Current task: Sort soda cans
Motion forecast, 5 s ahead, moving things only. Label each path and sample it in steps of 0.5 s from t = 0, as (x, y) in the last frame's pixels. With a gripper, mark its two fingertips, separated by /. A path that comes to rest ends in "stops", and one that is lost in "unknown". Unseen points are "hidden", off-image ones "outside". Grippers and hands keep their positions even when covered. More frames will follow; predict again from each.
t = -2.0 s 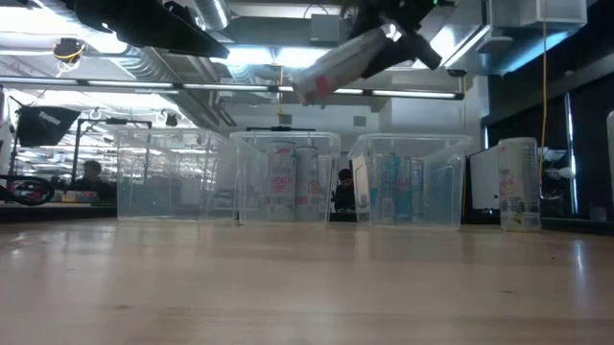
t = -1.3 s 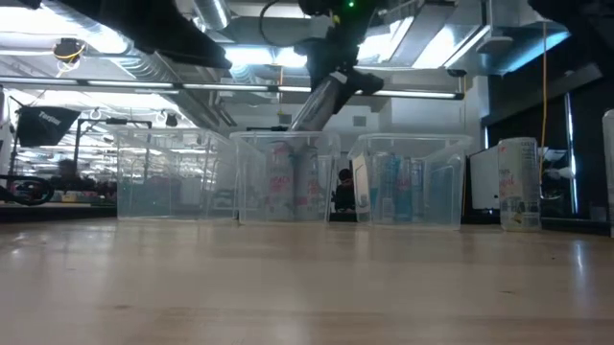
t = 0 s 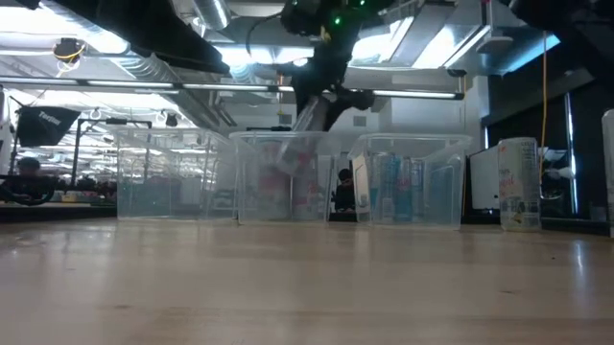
white and pink peach soda can: (303, 136) (304, 148) (305, 160) (298, 162) (286, 158) (277, 171) (265, 173) stops
robot's right gripper: (323, 131)/(303, 121) (327, 152)/(305, 145) (325, 156)/(299, 149) (320, 154)/(293, 145) (300, 159)/(273, 148) (294, 163)/(265, 149) (286, 155)/(257, 140) (285, 155)/(256, 139) (286, 154)/(253, 136) (292, 138)/(257, 117) (345, 57)/(300, 34)

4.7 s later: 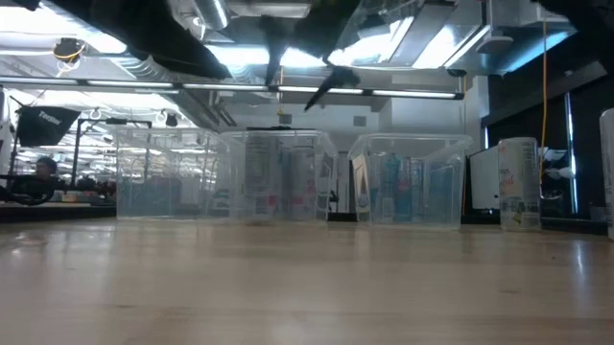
white soda can with yellow band: (612, 173) (612, 173) (612, 173) (612, 173) (612, 173) (612, 173) (612, 173) (612, 173) hidden (590, 165) (469, 148)
robot's right gripper: (303, 113)/(267, 90) (387, 35)/(334, 19) (465, 10)/(403, 1) (568, 57)/(494, 59) outside/(536, 80) outside/(568, 105) outside/(570, 120) outside outside outside/(584, 152) (497, 138)/(452, 128)

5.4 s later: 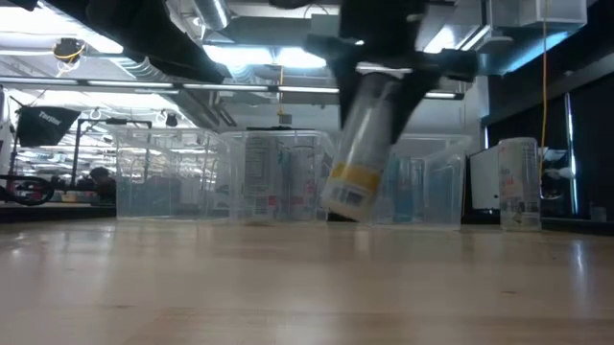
white soda can with yellow band: (363, 147) (342, 153) (322, 159) (306, 163) (300, 164) stops
robot's right gripper: (389, 140)/(350, 129) (363, 156)/(319, 146) (340, 155)/(289, 137) (338, 125)/(289, 108) (395, 97)/(345, 93) (432, 85)/(390, 77) (491, 107)/(460, 101) (501, 118)/(474, 117) (534, 137)/(504, 140) (534, 156)/(504, 156) (540, 165)/(514, 166)

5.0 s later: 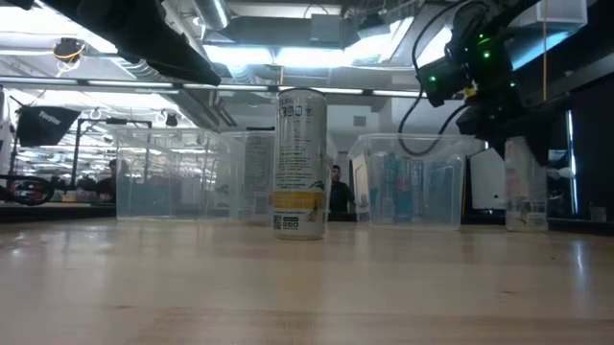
white Celsius Tropical Vibe can: (526, 184) (521, 168) (483, 149) (409, 143) (374, 158) (364, 159) (356, 159) stops
robot's left gripper: (220, 80)/(208, 70) (220, 80)/(208, 70) (222, 77)/(210, 66) (222, 77)/(210, 66) (221, 78)/(210, 67) (221, 78)/(210, 67) (221, 78)/(210, 67) (225, 68)/(214, 55) (262, 68)/(262, 40) (292, 99)/(299, 73) (304, 107)/(301, 92)
robot's right gripper: (540, 165)/(514, 166) (554, 145)/(517, 149) (515, 123)/(466, 118) (427, 120)/(381, 108) (402, 136)/(351, 126) (400, 137)/(335, 120) (391, 70)/(329, 54) (465, 71)/(410, 50) (434, 150)/(411, 107) (450, 166)/(426, 115) (451, 165)/(427, 113)

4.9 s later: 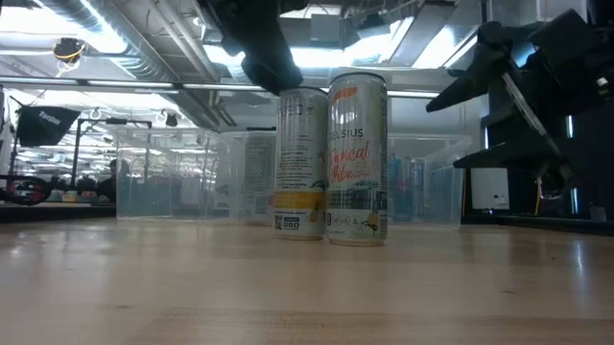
white soda can with yellow band: (301, 164) (304, 164) (303, 163) (274, 103) (235, 61) (217, 80) (216, 136) (215, 171) (215, 179) stops
robot's left gripper: (301, 104)/(297, 87) (314, 136)/(312, 124) (317, 130)/(316, 124) (282, 75)/(287, 68) (234, 29)/(247, 29) (214, 64)/(229, 66) (214, 115)/(229, 116) (218, 153)/(233, 155) (217, 154)/(235, 155) (214, 134)/(232, 137) (259, 78)/(268, 70)
robot's right gripper: (451, 163)/(426, 111) (450, 165)/(427, 113) (453, 170)/(428, 118) (454, 172)/(429, 120) (453, 172)/(429, 119) (454, 172)/(429, 120) (453, 171)/(429, 119) (455, 187)/(429, 134) stops

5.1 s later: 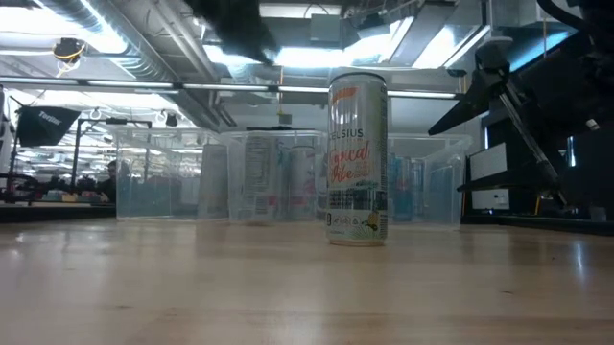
white Celsius Tropical Vibe can: (357, 159) (357, 159) (357, 159) (357, 159) (357, 159) (358, 159) (349, 137) (312, 73) (263, 55) (216, 79) (211, 113)
robot's left gripper: (272, 65)/(277, 54) (310, 1)/outside (358, 56)/(353, 27) (363, 86)/(362, 65) (364, 98)/(362, 77) (367, 122)/(366, 105) (364, 116)/(362, 100) (318, 37)/(322, 23) (251, 14)/(263, 12) (216, 55)/(231, 57) (211, 95)/(226, 98)

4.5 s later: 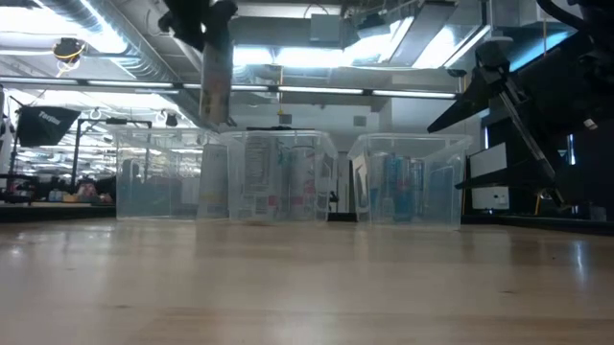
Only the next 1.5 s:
white Celsius Tropical Vibe can: (216, 79) (211, 113) (206, 148) (201, 175)
robot's left gripper: (216, 55)/(231, 57) (211, 95)/(226, 98) (207, 131)/(223, 131) (201, 151)/(219, 149)

